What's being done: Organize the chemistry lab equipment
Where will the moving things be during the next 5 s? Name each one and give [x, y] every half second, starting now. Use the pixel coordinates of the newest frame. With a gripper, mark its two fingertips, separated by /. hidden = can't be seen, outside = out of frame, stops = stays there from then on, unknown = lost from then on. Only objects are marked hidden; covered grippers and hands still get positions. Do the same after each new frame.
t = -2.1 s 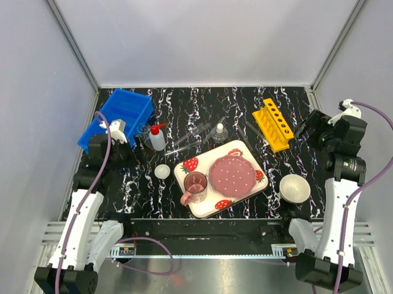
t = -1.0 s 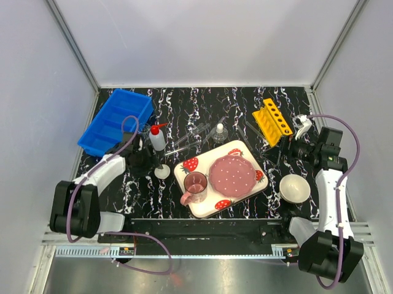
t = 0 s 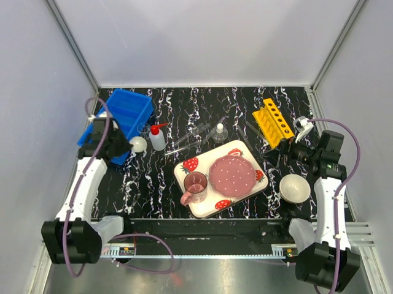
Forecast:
small white dish: [138, 145] [113, 141] [112, 149] [110, 151] hidden hidden hidden hidden hidden hidden [111, 151]
wash bottle with red cap: [157, 138] [157, 138] [157, 138] [157, 138] [157, 138] [157, 138] [157, 138] [157, 138] [158, 137] [142, 131] [115, 123]
robot's left gripper: [131, 147]/[131, 147] [107, 142]/[107, 142] [107, 151]/[109, 150] [94, 142]/[110, 131] [137, 139]/[155, 141] [146, 139]/[163, 144] [152, 129]/[167, 134] [151, 132]/[165, 137] [152, 134]/[163, 137] [126, 128]/[135, 124] [109, 124]/[115, 115]

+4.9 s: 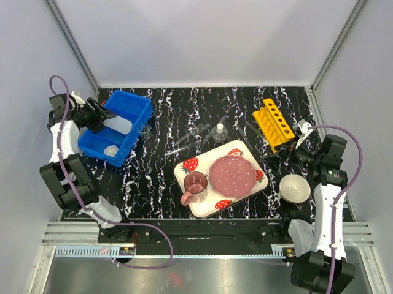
wash bottle with red cap: [115, 123] [114, 129] [114, 133] stops
robot's left gripper: [110, 123]/[116, 115] [109, 130]/[115, 121] [100, 131]/[112, 117] [99, 115]/[117, 105] [109, 119]/[130, 114] [135, 136]/[152, 135] [146, 138]/[165, 137] [147, 123]/[159, 126] [147, 131]/[154, 133] [152, 133]/[152, 133] [153, 122]/[153, 122]
robot's right gripper: [261, 158]/[274, 147] [261, 158]/[273, 147] [261, 158]/[273, 147] [262, 159]/[274, 148] [268, 151]/[282, 139] [260, 147]/[272, 135] [246, 142]/[258, 134] [244, 149]/[255, 141] stops

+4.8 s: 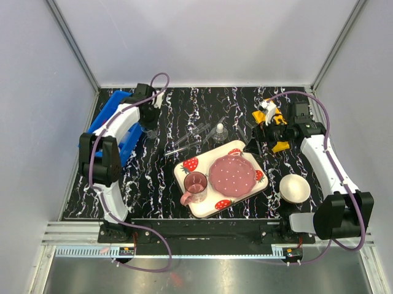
small glass beaker: [149, 130] [126, 112] [125, 118] [126, 121] [130, 121] [131, 120] hidden [131, 120] stops
robot's left gripper: [154, 129]/[154, 129] [130, 109]/[130, 109] [128, 114]/[128, 114] [129, 118]/[130, 117] [124, 116]/[130, 114] [106, 122]/[123, 114] [136, 128]/[151, 124] [181, 130]/[199, 136] [208, 130]/[225, 136] [211, 133]/[227, 140] [212, 131]/[226, 137]
robot's right gripper: [244, 150]/[255, 140] [244, 150]/[254, 141] [244, 150]/[254, 141] [243, 150]/[254, 142] [244, 150]/[254, 141] [239, 139]/[249, 129] [231, 139]/[242, 131] [239, 143]/[251, 135] [252, 143]/[264, 137] stops

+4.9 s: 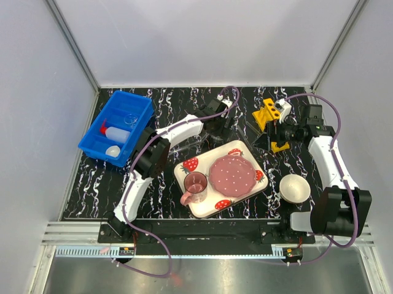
glass flask with white cap: [220, 134] [220, 132] [211, 119] [144, 105] [133, 105] stops
robot's left gripper: [211, 131]/[227, 137] [212, 131]/[226, 136] [207, 118]/[221, 122] [142, 105]/[156, 101] [127, 106]/[140, 100] [129, 105]/[142, 100] [130, 109]/[143, 103] [125, 107]/[139, 100] [114, 94]/[131, 87] [121, 117]/[137, 111] [131, 134]/[146, 129]
robot's right gripper: [253, 144]/[263, 139] [253, 144]/[263, 139] [253, 144]/[264, 139] [253, 144]/[264, 139] [253, 144]/[264, 139] [253, 145]/[263, 140] [253, 145]/[264, 140] [253, 145]/[264, 141] [258, 141]/[270, 134] [261, 142]/[274, 134] [256, 141]/[270, 133]

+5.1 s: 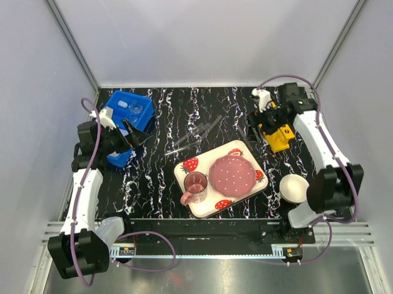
glass test tube: [245, 139] [245, 139] [245, 139] [245, 139] [246, 139] [247, 133] [243, 123] [241, 117] [243, 120] [244, 123] [243, 127]
robot's left gripper: [134, 141]/[148, 135] [135, 146]/[149, 140] [136, 155]/[150, 151] [137, 156]/[151, 153] [140, 156]/[154, 153] [149, 158]/[160, 155] [178, 148]/[187, 146] [224, 132]/[233, 129] [244, 134]/[250, 131] [248, 132]/[249, 131] [248, 134]/[249, 134]
robot's right gripper: [247, 140]/[261, 131] [242, 133]/[253, 126] [244, 132]/[251, 127] [240, 135]/[247, 131] [241, 135]/[245, 133] [241, 133]/[243, 132] [242, 108]/[243, 108] [239, 110]/[241, 110] [243, 113]/[244, 114] [243, 115]/[244, 116] [243, 117]/[247, 118]

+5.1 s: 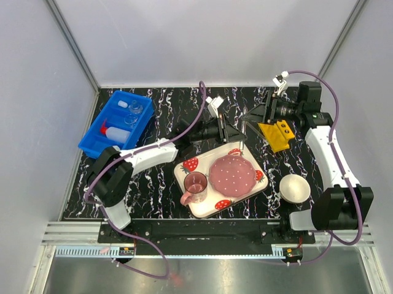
glass test tube: [243, 128] [238, 133] [236, 137] [239, 132] [251, 116] [264, 99] [265, 94] [265, 95] [265, 98] [264, 103] [263, 107]
robot's left gripper: [246, 137]/[247, 137] [237, 144]/[238, 144] [235, 147]/[236, 148] [233, 144]/[235, 146] [181, 117]/[196, 128] [149, 146]/[168, 152] stops
robot's right gripper: [242, 117]/[248, 119] [241, 120]/[246, 121] [234, 129]/[236, 129] [235, 127]/[236, 127] [253, 106]/[255, 105] [263, 94]/[265, 93] [264, 88]/[267, 87] [263, 90]/[265, 89] [262, 92]/[264, 91] [260, 100]/[263, 99] [257, 108]/[266, 105]

